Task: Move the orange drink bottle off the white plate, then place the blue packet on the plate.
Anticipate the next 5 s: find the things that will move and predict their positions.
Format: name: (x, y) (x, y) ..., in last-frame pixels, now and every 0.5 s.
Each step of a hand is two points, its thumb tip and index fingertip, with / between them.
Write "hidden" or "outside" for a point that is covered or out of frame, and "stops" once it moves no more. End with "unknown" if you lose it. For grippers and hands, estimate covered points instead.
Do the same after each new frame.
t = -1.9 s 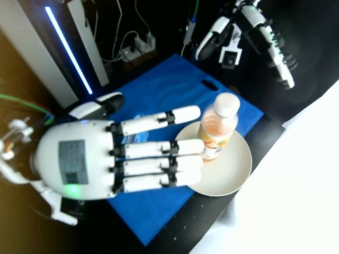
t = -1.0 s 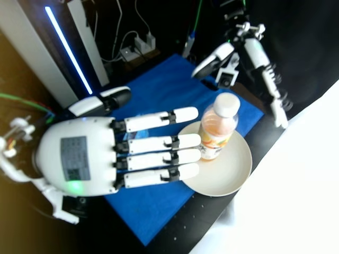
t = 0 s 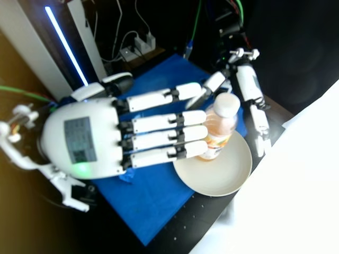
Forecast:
orange drink bottle: (218, 127) (218, 128) (217, 127) (224, 113) (212, 73) (194, 65) (187, 70) (184, 77) (177, 80) (175, 78) (175, 78)
left robot hand: (132, 79)/(200, 88) (133, 76)/(201, 83) (134, 73)/(201, 80) (134, 73)/(201, 79) (134, 72)/(200, 77) (135, 74)/(200, 79) (135, 73)/(200, 78) (135, 71)/(200, 75) (135, 70)/(201, 76) (135, 71)/(201, 76) (134, 73)/(200, 75)
right robot hand: (187, 108)/(260, 155) (193, 115)/(246, 158) (197, 118)/(230, 156) (200, 108)/(227, 142) (187, 76)/(213, 111) (175, 62)/(193, 98) (172, 65)/(189, 98) (171, 70)/(187, 100) (165, 70)/(183, 101) (158, 63)/(185, 103) (158, 50)/(192, 101)

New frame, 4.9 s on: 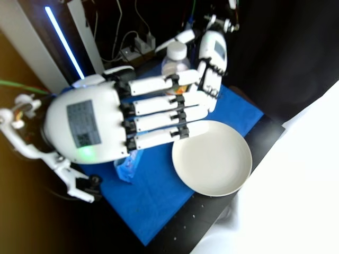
blue packet: (131, 149) (131, 149) (131, 149) (131, 149) (131, 149) (131, 149) (131, 149) (135, 149) (146, 143) (176, 133) (192, 137)
left robot hand: (135, 72)/(199, 75) (133, 79)/(202, 72) (111, 96)/(181, 108) (108, 114)/(164, 130) (111, 124)/(161, 136) (115, 133)/(161, 139) (120, 139)/(153, 143) (124, 141)/(152, 144) (133, 133)/(166, 138) (164, 125)/(196, 129) (179, 130)/(210, 134)
right robot hand: (156, 51)/(187, 103) (167, 44)/(210, 90) (191, 47)/(240, 87) (199, 44)/(251, 85) (198, 44)/(251, 85) (195, 46)/(250, 86) (194, 46)/(250, 86) (195, 46)/(251, 87) (202, 50)/(255, 89) (206, 49)/(258, 90) (205, 49)/(257, 91)

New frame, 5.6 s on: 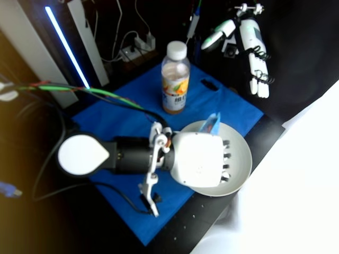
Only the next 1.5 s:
left robot hand: (192, 139)/(220, 146) (192, 139)/(227, 148) (192, 138)/(233, 150) (192, 138)/(237, 152)

